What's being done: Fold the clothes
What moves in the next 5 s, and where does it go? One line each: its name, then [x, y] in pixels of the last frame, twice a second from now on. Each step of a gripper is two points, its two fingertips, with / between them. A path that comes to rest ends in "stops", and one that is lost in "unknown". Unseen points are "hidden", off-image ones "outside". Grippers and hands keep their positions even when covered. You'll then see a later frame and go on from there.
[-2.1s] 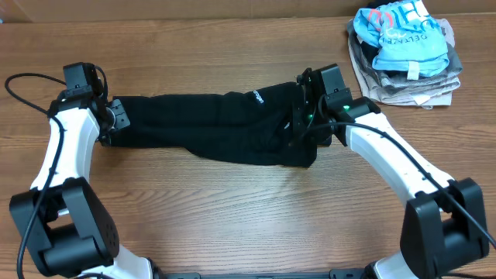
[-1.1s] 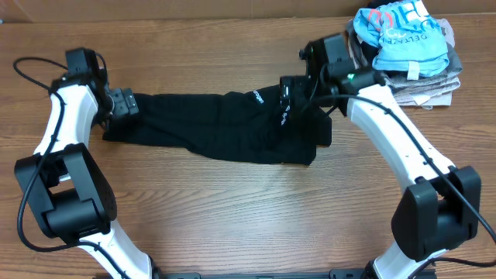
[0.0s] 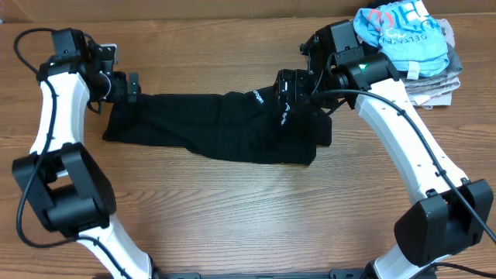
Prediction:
black garment: [231, 126] [231, 126] [228, 127] [224, 130] [224, 130] [224, 130] [225, 130] [224, 130] [220, 126] [233, 128] [245, 127]
robot's left gripper: [105, 94]/[140, 92] [114, 114]/[145, 113] [102, 129]/[135, 125] [99, 143]/[132, 135] [96, 147]/[130, 136] [93, 142]/[124, 132] [106, 146]/[124, 140] [114, 133]/[114, 133] [114, 112]/[114, 112] [182, 101]/[182, 101] [214, 104]/[222, 106]
robot's right gripper: [273, 94]/[307, 97] [274, 98]/[308, 100] [274, 98]/[309, 101] [274, 98]/[308, 100] [274, 98]/[309, 100] [274, 99]/[308, 99] [274, 99]/[309, 100] [288, 91]/[288, 91] [282, 113]/[282, 113] [289, 111]/[289, 111] [313, 89]/[313, 89]

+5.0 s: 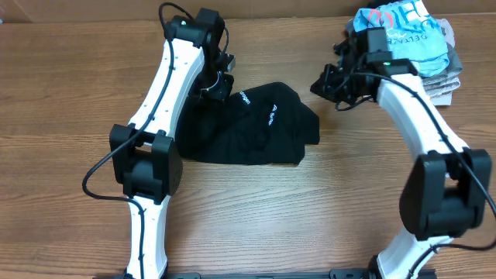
black garment: [245, 127] [245, 127] [245, 127] [245, 127] [245, 127] [245, 127] [247, 127] [259, 127] [264, 129] [245, 131] [237, 129]
robot's left gripper: [214, 104]/[222, 106] [197, 101]/[232, 107] [176, 64]/[214, 71] [169, 44]/[209, 55] [129, 23]/[178, 31] [114, 41]/[166, 48] [117, 49]/[167, 56] [117, 43]/[167, 49] [116, 39]/[164, 44] [117, 77]/[154, 74] [117, 79]/[153, 75]
robot's right gripper: [313, 89]/[313, 89] [306, 96]/[323, 103] [301, 123]/[326, 132] [300, 122]/[327, 128] [303, 123]/[331, 129] [304, 121]/[330, 125] [309, 123]/[309, 123] [344, 115]/[344, 115] [282, 105]/[282, 105] [215, 114]/[215, 114] [194, 144]/[195, 143]

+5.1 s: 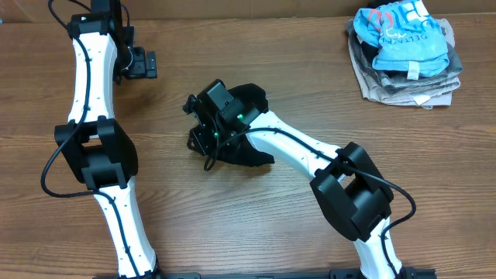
black garment: [236, 129] [240, 129] [242, 130] [243, 131] [243, 131] [243, 131] [238, 131] [226, 133] [219, 137] [220, 138] [225, 137]
robot's left gripper: [117, 78]/[153, 75] [116, 77]/[152, 73] [116, 77]/[152, 73] [117, 77]/[152, 73] [117, 77]/[152, 73] [117, 78]/[152, 74] [117, 78]/[152, 74] [116, 76]/[152, 72] [110, 76]/[146, 72] stops
robot's right gripper: [189, 147]/[198, 142] [201, 107]/[225, 96] [195, 126]/[213, 118] [215, 105]/[235, 100] [214, 119]/[231, 120] [210, 107]/[229, 111] [220, 112]/[220, 112] [176, 155]/[178, 154] [191, 145]/[213, 138] [219, 125]/[219, 125] [233, 147]/[233, 147]

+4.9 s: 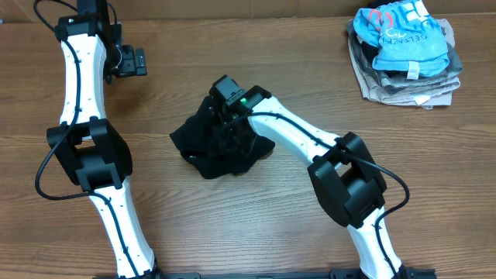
black garment: [222, 138] [243, 130] [279, 117] [289, 114] [289, 114] [288, 114] [283, 118] [280, 115] [311, 91] [329, 12] hidden
robot's right gripper: [227, 148]/[227, 148] [266, 134]/[266, 134] [310, 84]/[326, 86] [302, 60]/[331, 77] [290, 94]/[313, 114] [288, 119]/[308, 138] [274, 133]/[297, 154] [277, 140]/[278, 140] [320, 108]/[321, 109] outside outside

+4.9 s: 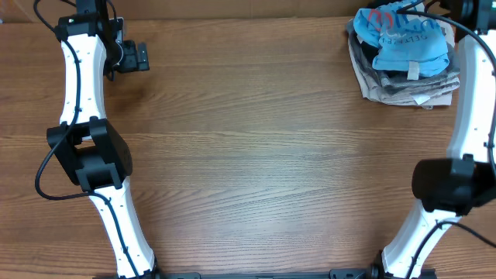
black garment: hidden [405, 9] [411, 2] [408, 24] [411, 31] [415, 34] [411, 39] stops
robot's right gripper: outside [413, 11]/[415, 11] outside [408, 38]/[414, 42] [412, 31]/[431, 48] outside [402, 40]/[405, 41] outside outside outside/[482, 6] outside

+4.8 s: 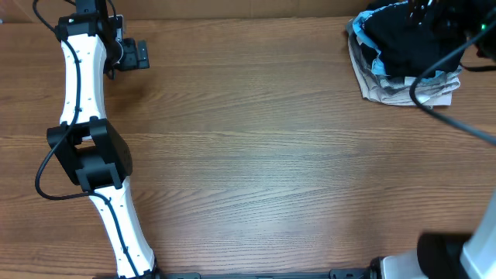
robot's left gripper: [112, 68]/[146, 62] [112, 68]/[146, 62] [112, 68]/[146, 62] [112, 68]/[146, 62] [112, 68]/[146, 62] [112, 68]/[146, 62] [112, 68]/[146, 62] [117, 57]/[156, 54] [102, 54]/[153, 57] [125, 135]/[171, 141] [130, 163]/[170, 161]
robot's right gripper: outside [389, 54]/[443, 50] [375, 137]/[421, 133] [359, 153]/[399, 150] [354, 158]/[392, 155] stops

